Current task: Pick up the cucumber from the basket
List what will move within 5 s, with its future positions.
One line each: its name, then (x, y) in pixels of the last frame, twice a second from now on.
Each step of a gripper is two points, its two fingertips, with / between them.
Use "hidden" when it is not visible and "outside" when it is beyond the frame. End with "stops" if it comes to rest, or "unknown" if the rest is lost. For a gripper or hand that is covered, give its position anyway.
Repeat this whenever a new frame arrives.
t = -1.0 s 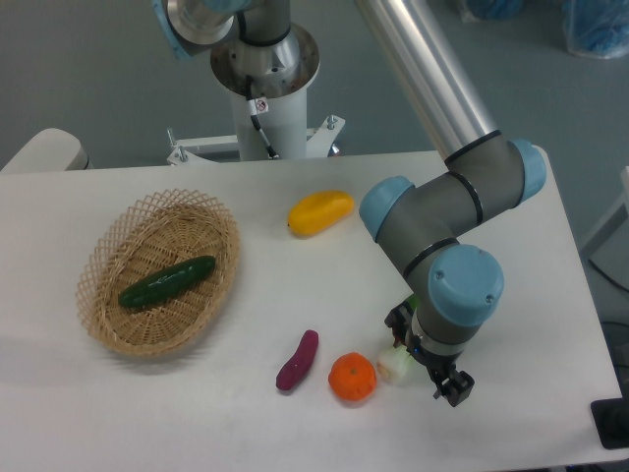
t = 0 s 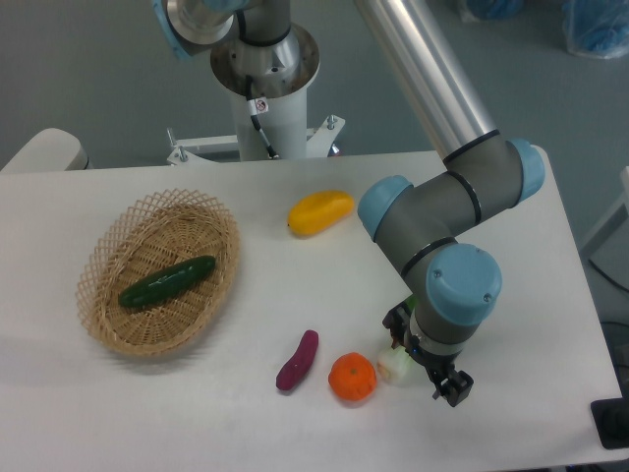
dark green cucumber: (167, 281) (167, 281) (167, 281) (167, 281) (167, 281) (167, 281) (167, 281) (169, 281) (173, 282) (197, 290) (260, 315)
gripper: (438, 394)/(400, 348) (415, 399)/(373, 355) (363, 362)/(325, 319) (293, 317)/(261, 274) (234, 302)/(204, 260) (198, 300)/(165, 262) (177, 302)/(144, 266) (162, 306)/(141, 286) (155, 298)/(148, 291) (169, 308)/(161, 301) (253, 335)/(243, 328)

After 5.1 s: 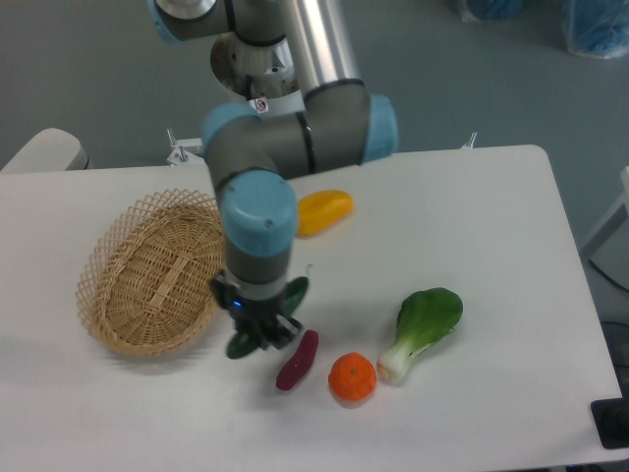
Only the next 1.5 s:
dark green cucumber: (267, 318) (356, 345) (414, 360) (423, 360)
gripper: (260, 339)/(250, 332) (346, 368)/(336, 360) (407, 386)/(398, 378) (417, 385)/(408, 376)

